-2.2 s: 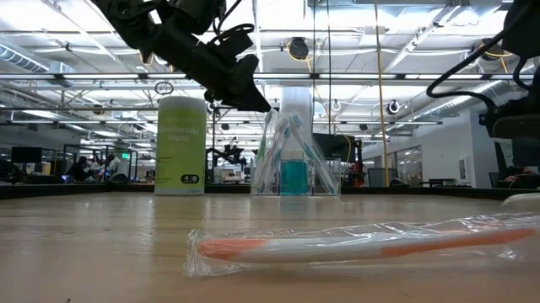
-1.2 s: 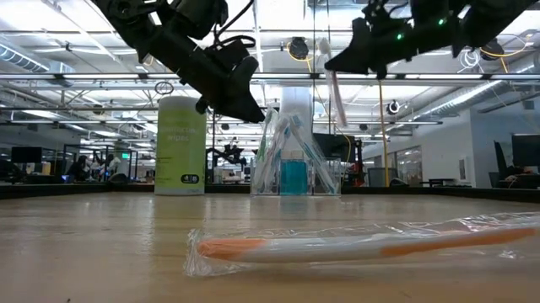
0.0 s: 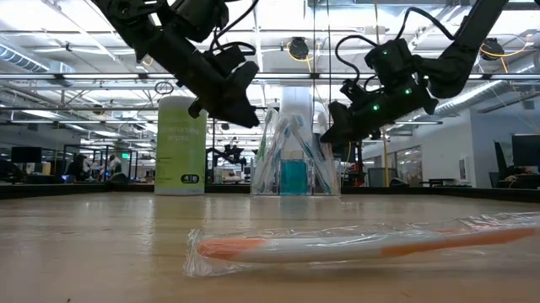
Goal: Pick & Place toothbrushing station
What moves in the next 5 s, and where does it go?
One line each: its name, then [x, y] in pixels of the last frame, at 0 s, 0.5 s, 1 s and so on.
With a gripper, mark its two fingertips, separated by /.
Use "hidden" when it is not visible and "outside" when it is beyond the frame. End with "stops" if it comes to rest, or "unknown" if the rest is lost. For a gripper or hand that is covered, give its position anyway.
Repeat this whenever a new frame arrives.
wrapped orange and white toothbrush: [368, 246] [368, 246] [368, 246] [368, 246] [368, 246] [368, 246] [368, 246] [368, 246] [354, 247] [374, 265] [350, 223]
robot's left gripper: [253, 124]/[258, 122] [253, 124]/[258, 123] [253, 124]/[258, 123] [256, 120]/[260, 119] [256, 120]/[260, 119] [261, 117]/[265, 116] [278, 101]/[280, 98] stops
robot's right gripper: [322, 143]/[324, 143] [319, 143]/[323, 143] [328, 129]/[334, 131] [366, 108]/[370, 119] [415, 86]/[418, 106] [436, 131]/[440, 148] [446, 148]/[446, 163] [454, 67]/[429, 98] outside outside [508, 243]/[497, 242]

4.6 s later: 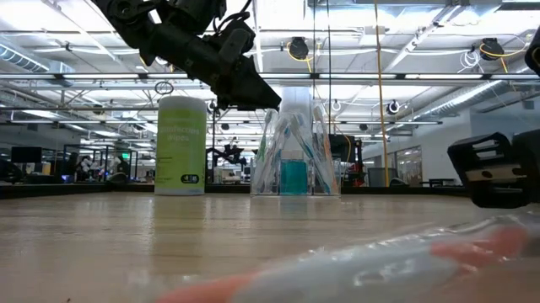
wrapped orange and white toothbrush: [380, 269] [343, 212] [307, 154] [295, 163] [293, 174] [292, 172] [290, 171] [289, 169] [285, 162] [280, 153] [275, 144]
robot's left gripper: [276, 104]/[278, 100] [276, 104]/[278, 101] [278, 100]/[281, 96] [293, 75]/[295, 70] [302, 92]/[304, 89] [329, 107]/[333, 105] [315, 122]/[319, 122] [309, 126]/[313, 126] [311, 130]/[313, 129] stops
robot's right gripper: outside [482, 218]/[476, 217] [349, 92]/[348, 89] [340, 151]/[339, 149] [341, 157]/[339, 155] [334, 148]/[332, 146] [334, 148]/[332, 146] [333, 148]/[332, 145] [333, 148]/[332, 145] [324, 134]/[323, 131] [320, 127]/[319, 124]

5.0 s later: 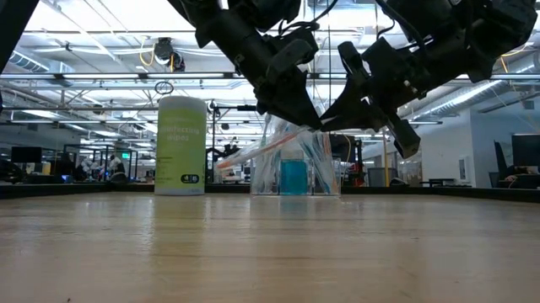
wrapped orange and white toothbrush: [275, 144] [275, 147] [275, 147] [276, 136] [276, 122] [273, 121] [268, 129] [267, 143] [266, 145] [260, 131] [259, 138]
robot's left gripper: [313, 128]/[316, 126] [311, 130]/[312, 130] [309, 131]/[310, 131] [294, 115]/[294, 115] [288, 76]/[289, 76] [278, 86]/[279, 86] [273, 86]/[274, 86] [278, 121]/[280, 121] [269, 126]/[272, 126] [260, 110]/[263, 111] [259, 114]/[262, 114]

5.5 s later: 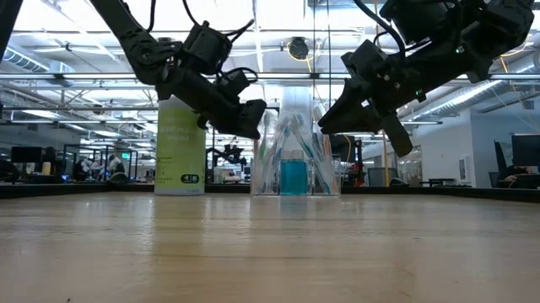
robot's left gripper: [256, 136]/[259, 137] [256, 140]/[262, 140] [245, 159]/[256, 160] [245, 158]/[255, 158] [238, 115]/[246, 112] [230, 92]/[237, 89] [220, 81]/[228, 79] [219, 83]/[227, 81] [217, 85]/[226, 84] stops
robot's right gripper: [322, 131]/[320, 126] [322, 131]/[320, 126] [322, 131]/[320, 126] [304, 90]/[305, 88] outside outside [363, 53]/[366, 75] outside outside outside outside

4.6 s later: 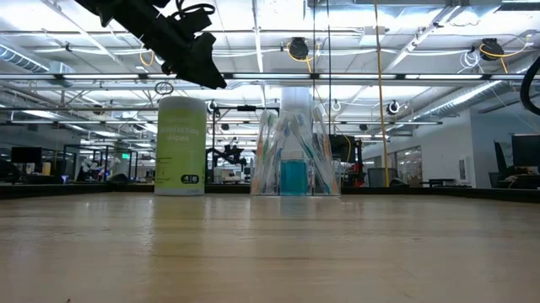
wrapped orange and white toothbrush: [327, 149] [327, 149] [327, 149] [327, 149] [325, 149] [319, 150] stops
wrapped grey and white toothbrush: hidden hidden [494, 131] [375, 91] [336, 106] [323, 118] [318, 123] [317, 147] [320, 148] [323, 148] [327, 147]
robot's left gripper: [218, 86]/[226, 85] [218, 86]/[226, 85] [218, 87]/[226, 84] [220, 88]/[229, 84] [225, 99]/[234, 95] [226, 97]/[236, 93] [226, 97]/[236, 93] stops
robot's right gripper: outside outside outside [361, 68]/[361, 68] [339, 112]/[339, 112] [321, 114]/[322, 114] [310, 116]/[310, 116] [315, 150]/[316, 150] [319, 156]/[321, 157] [333, 139]/[335, 139] [327, 155]/[331, 155]

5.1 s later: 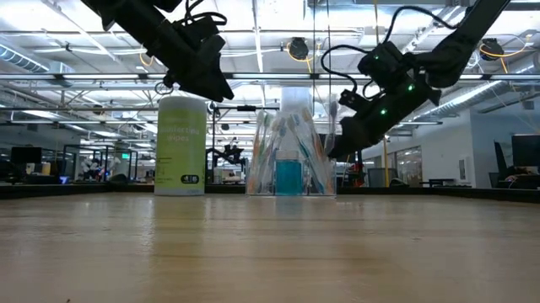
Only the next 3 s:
robot's left gripper: [223, 99]/[233, 96] [193, 74]/[201, 70] [163, 50]/[164, 43] [141, 62]/[140, 55] [142, 82]/[141, 76] stops
robot's right gripper: [330, 156]/[335, 155] [371, 114]/[373, 117] [414, 36]/[403, 48] [428, 57]/[416, 68] [412, 89]/[406, 97] stops

